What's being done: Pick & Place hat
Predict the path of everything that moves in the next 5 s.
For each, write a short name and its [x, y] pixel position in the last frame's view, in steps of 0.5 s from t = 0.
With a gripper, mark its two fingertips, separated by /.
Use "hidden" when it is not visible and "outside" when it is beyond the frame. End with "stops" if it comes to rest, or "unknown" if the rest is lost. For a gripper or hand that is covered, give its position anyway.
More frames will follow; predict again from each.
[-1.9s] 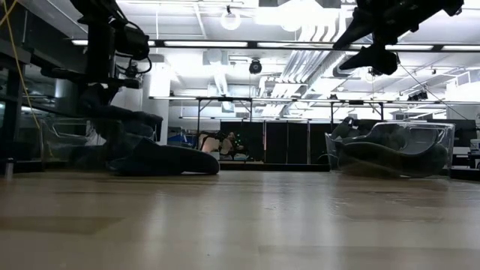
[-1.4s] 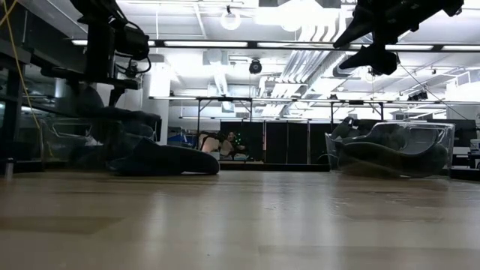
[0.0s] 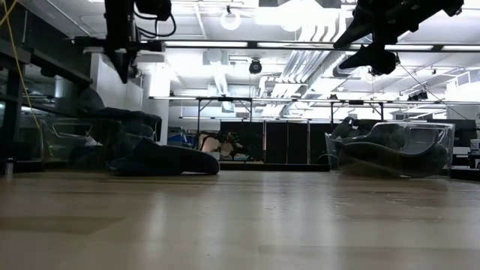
robot's left gripper: [124, 83]/[124, 83] [107, 95]/[107, 95] [87, 104]/[87, 104] [99, 121]/[99, 121] [102, 123]/[102, 123] [111, 107]/[120, 109] [159, 93]/[170, 91] [161, 113]/[171, 112] [161, 121]/[175, 119] [148, 147]/[167, 153] [151, 159]/[169, 167]

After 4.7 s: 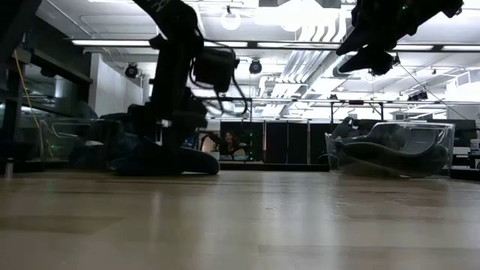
dark blue padded glove: [162, 158] [163, 159] [179, 160] [235, 157] [238, 159] [241, 162] stops
robot's left gripper: [146, 155]/[164, 163] [155, 160]/[170, 167] [191, 166]/[192, 165] [264, 138]/[270, 133] [258, 142]/[275, 129] [258, 136]/[272, 124] [216, 126]/[224, 124] [205, 131]/[207, 132] [191, 150]/[189, 155] [211, 150]/[216, 154] [211, 150]/[216, 154]
robot's right gripper: [337, 54]/[339, 70] [337, 54]/[339, 70] [338, 54]/[339, 69] [350, 67]/[351, 81] [356, 71]/[356, 85] [361, 87]/[360, 99] [353, 98]/[351, 109] [349, 95]/[347, 107] stops

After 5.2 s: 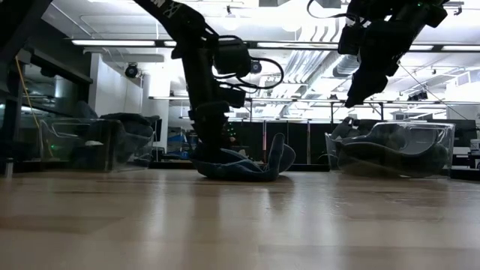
dark blue padded glove: [241, 162] [241, 162] [242, 162] [241, 158] [231, 132] [210, 86] [173, 67] [149, 56] [131, 66] [115, 87] [112, 106]
robot's left gripper: [210, 151]/[214, 155] [205, 164]/[207, 168] [211, 166]/[214, 168] [212, 162]/[213, 162] [219, 122]/[219, 122] [191, 81]/[192, 81] [155, 58]/[156, 58] [136, 48]/[137, 48] [112, 46]/[113, 46] [94, 72]/[95, 72] [89, 99]/[90, 99]
robot's right gripper: [349, 95]/[346, 106] [344, 93]/[341, 103] [344, 93]/[341, 103] [343, 92]/[340, 103] [328, 82]/[334, 98] [314, 70]/[320, 87] stops

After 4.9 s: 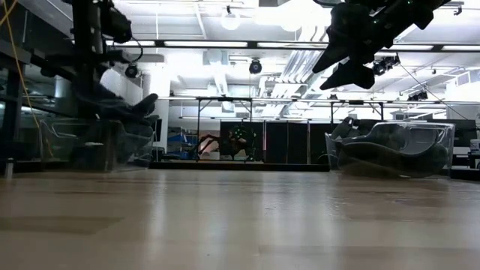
dark blue padded glove: [113, 103] [111, 117] [110, 122] [109, 122] [109, 122] [109, 121] [109, 121] [109, 121] [109, 121] [109, 128] [108, 133]
dark blue padded glove: [112, 124] [111, 129] [110, 132] [109, 133] [109, 133] [109, 133] [109, 133] [109, 133] [109, 133] [109, 138] [108, 142]
robot's left gripper: [91, 94]/[91, 94] [89, 116]/[89, 116] [77, 123]/[78, 123] [71, 124]/[78, 126] [69, 117]/[85, 120] [70, 104]/[83, 106] [87, 105]/[88, 105] [108, 106]/[108, 106] [124, 120]/[124, 120] [119, 143]/[119, 143] [115, 157]/[115, 157]
robot's right gripper: [314, 71]/[320, 87] [314, 72]/[320, 88] [315, 75]/[322, 90] [316, 77]/[323, 91] [316, 76]/[323, 91] [317, 76]/[323, 91] [317, 76]/[323, 91] [317, 77]/[323, 91] [318, 77]/[323, 91] [320, 80]/[326, 94] [324, 85]/[331, 98]

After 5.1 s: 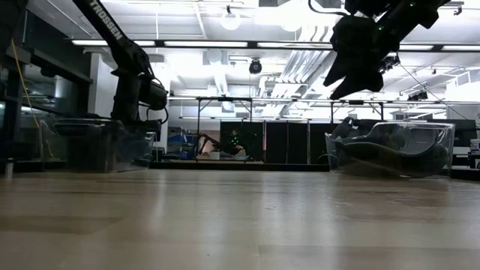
robot's left gripper: [115, 157]/[115, 157] [121, 141]/[121, 141] [125, 120]/[125, 120] [160, 86]/[160, 86] [196, 48]/[196, 48] [196, 34]/[196, 34] [171, 49]/[171, 49] [153, 67]/[153, 67] [136, 63]/[136, 62] [130, 73]/[130, 73] [128, 75]/[128, 75]
robot's right gripper: [325, 85]/[331, 98] [325, 85]/[330, 98] [326, 83]/[330, 97] [334, 70]/[337, 85] [358, 55]/[360, 71] [375, 26]/[373, 47] [377, 23]/[376, 43] [373, 31]/[376, 47] [376, 24]/[376, 43] [382, 4]/[378, 26] outside/[375, 5]

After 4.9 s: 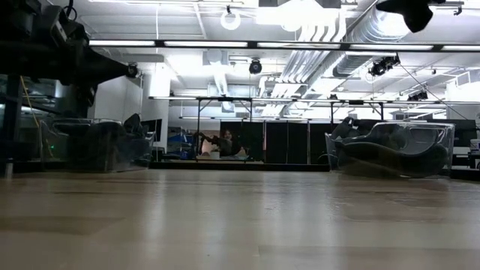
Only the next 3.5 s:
robot's right gripper: outside/[375, 8] outside/[356, 15] [377, 4]/[360, 29] [385, 8]/[367, 33] [393, 18]/[373, 41] [390, 38]/[372, 56] stops

